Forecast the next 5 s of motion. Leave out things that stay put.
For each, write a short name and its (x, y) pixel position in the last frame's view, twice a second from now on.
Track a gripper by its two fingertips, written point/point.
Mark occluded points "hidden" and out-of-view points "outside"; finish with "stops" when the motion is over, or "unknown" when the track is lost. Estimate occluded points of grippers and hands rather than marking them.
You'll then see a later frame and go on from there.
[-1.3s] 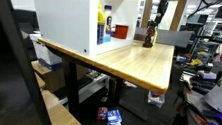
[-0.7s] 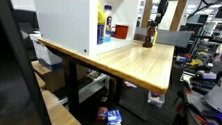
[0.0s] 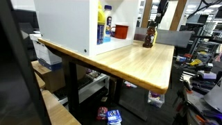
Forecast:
gripper: (158, 23)/(156, 22) (154, 21)/(151, 20) (146, 19)/(142, 16) (137, 16)/(131, 11) (131, 12)/(127, 7) (131, 16)/(127, 12) (130, 18)/(126, 14) (124, 15)/(119, 10) (118, 13)/(112, 8) (117, 12)/(109, 5) (118, 13)/(111, 6)

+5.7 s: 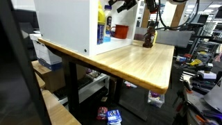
gripper: (117, 11)/(109, 5) (118, 12)/(110, 6) (116, 10)/(108, 4) (115, 10)/(106, 4) (114, 11)/(106, 6) (112, 9)/(103, 4) (112, 11)/(103, 6) (109, 12)/(104, 10) (108, 11)/(104, 9) (109, 11)/(104, 9) (111, 11)/(106, 9)

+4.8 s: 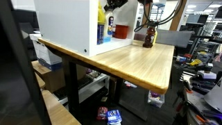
white mayonnaise bottle with blue cap: (109, 23) (112, 23) (114, 24) (116, 24) (118, 23) (122, 23) (125, 23) (130, 23) (136, 24) (142, 25) (147, 27)
white shelf cabinet: (87, 24) (89, 24) (90, 25) stops
red mug: (121, 32) (123, 32) (125, 32) stops
blue can with gold lid: (99, 33) (103, 34) (107, 34) stops
large yellow mustard bottle: (100, 21) (103, 21) (105, 22) stops
light blue sponge: (106, 40) (110, 40) (112, 41) stops
gripper: (110, 11)/(105, 9) (113, 11)/(108, 9) (116, 11)/(112, 10) (118, 12)/(115, 10) (120, 11)/(117, 10) (122, 11)/(119, 10) (127, 11)/(123, 9) (131, 9)/(128, 7) (139, 10)/(136, 9) (145, 12)/(143, 10) (148, 15)/(146, 14)

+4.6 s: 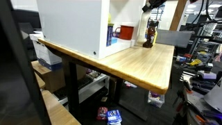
white mayonnaise bottle with blue cap: (144, 26) (148, 27) (152, 28) (157, 29) (160, 29) (162, 27) (162, 26) (160, 28) (158, 29) (156, 32) (157, 33)
gripper: (146, 13)/(144, 11) (149, 16)/(146, 14) (153, 18)/(150, 16) (157, 20)/(154, 18) (160, 20)/(157, 18) (163, 17)/(161, 15) (165, 16)/(162, 15) (163, 19)/(160, 17) (159, 20)/(156, 19) (158, 25)/(155, 24) (158, 25)/(154, 24)

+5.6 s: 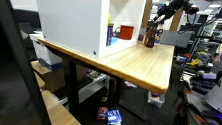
gripper: (160, 23)/(154, 21) (162, 21)/(156, 19) (166, 20)/(161, 17) (164, 17)/(161, 11) (154, 25)/(155, 21) (143, 25)/(141, 20) (138, 24)/(134, 18) (137, 23)/(131, 16) (136, 21)/(128, 13) (130, 21)/(121, 12) (126, 17)/(117, 8)

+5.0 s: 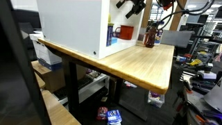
large yellow mustard bottle: (106, 22) (106, 22) (106, 22) (106, 22) (106, 22) (106, 22) (106, 22) (106, 22) (108, 22) (111, 21) (112, 21)
gripper: (126, 17)/(117, 8) (126, 17)/(118, 8) (124, 12)/(115, 3) (118, 13)/(110, 4) (111, 15)/(101, 6) (106, 15)/(96, 7) (103, 17)/(97, 12) (102, 16)/(97, 12) (105, 16)/(100, 11) (109, 15)/(104, 11) (112, 15)/(107, 12)

